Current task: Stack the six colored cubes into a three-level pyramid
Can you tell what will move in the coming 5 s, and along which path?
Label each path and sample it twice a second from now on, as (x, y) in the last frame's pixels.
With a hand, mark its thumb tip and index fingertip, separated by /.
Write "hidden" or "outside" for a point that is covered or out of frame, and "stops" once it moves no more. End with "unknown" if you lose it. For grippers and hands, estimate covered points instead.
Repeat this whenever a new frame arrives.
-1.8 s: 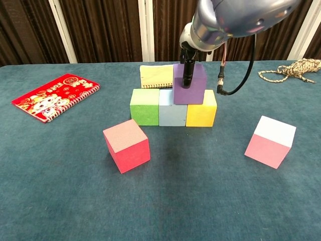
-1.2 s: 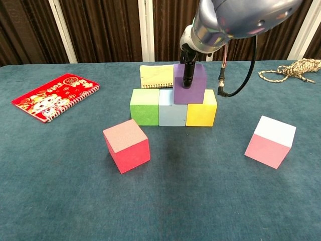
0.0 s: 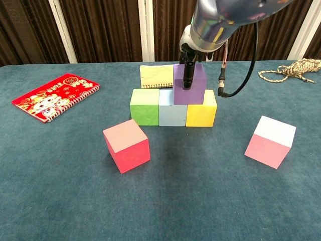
right robot hand: (187, 89)/(182, 66) (186, 86)/(181, 64) (187, 77)/(180, 54) (240, 22)/(246, 0) outside outside outside outside outside outside outside
left robot hand: outside outside outside outside outside outside (0, 126)/(18, 74) (29, 140)/(58, 88) (56, 144)/(83, 95) (75, 145)/(101, 100) (88, 144)/(110, 98)

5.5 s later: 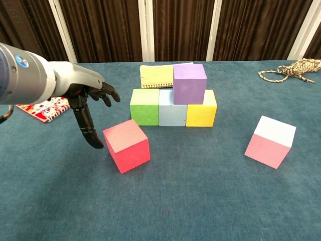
red cube: (127, 146) (127, 146) (127, 146) (127, 146) (127, 146) (127, 146) (127, 146) (127, 145) (127, 144) (125, 140) (117, 128)
left robot hand: (102, 147)/(119, 101) (109, 151)/(124, 104) (118, 157)/(127, 109) (121, 158)/(128, 110) (116, 158)/(122, 110) (117, 159)/(122, 110) (116, 160)/(120, 112) (120, 160)/(123, 115) (120, 153)/(123, 115) (119, 146)/(124, 117) (108, 133)/(119, 105)

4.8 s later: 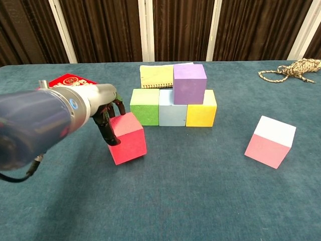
red cube: (124, 138) (108, 116) (90, 105) (69, 109) (55, 118) (46, 127) (48, 131) stops
left robot hand: (118, 144)/(123, 115) (98, 120)/(115, 93) (75, 108)/(98, 82) (54, 112)/(77, 87) (39, 121)/(64, 96) (30, 130)/(58, 103) (26, 135)/(59, 95) (11, 134)/(43, 90) (10, 135)/(35, 93) (29, 134)/(47, 104) (39, 138)/(57, 107)

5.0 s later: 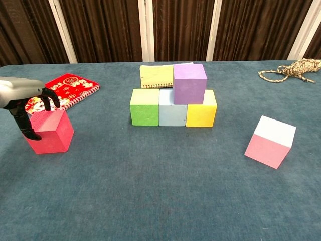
red cube: (49, 132) (49, 132) (49, 132) (50, 129) (62, 100) (91, 73) (107, 59) (116, 60) (126, 66) (136, 72) (143, 74)
left robot hand: (40, 139)/(58, 107) (40, 137)/(57, 110) (41, 137)/(56, 112) (42, 133)/(57, 109) (52, 102)/(70, 79) (82, 73)/(98, 52) (99, 58)/(115, 37) (109, 59)/(125, 37) (120, 65)/(133, 44) (131, 72)/(143, 51) (138, 74)/(148, 53)

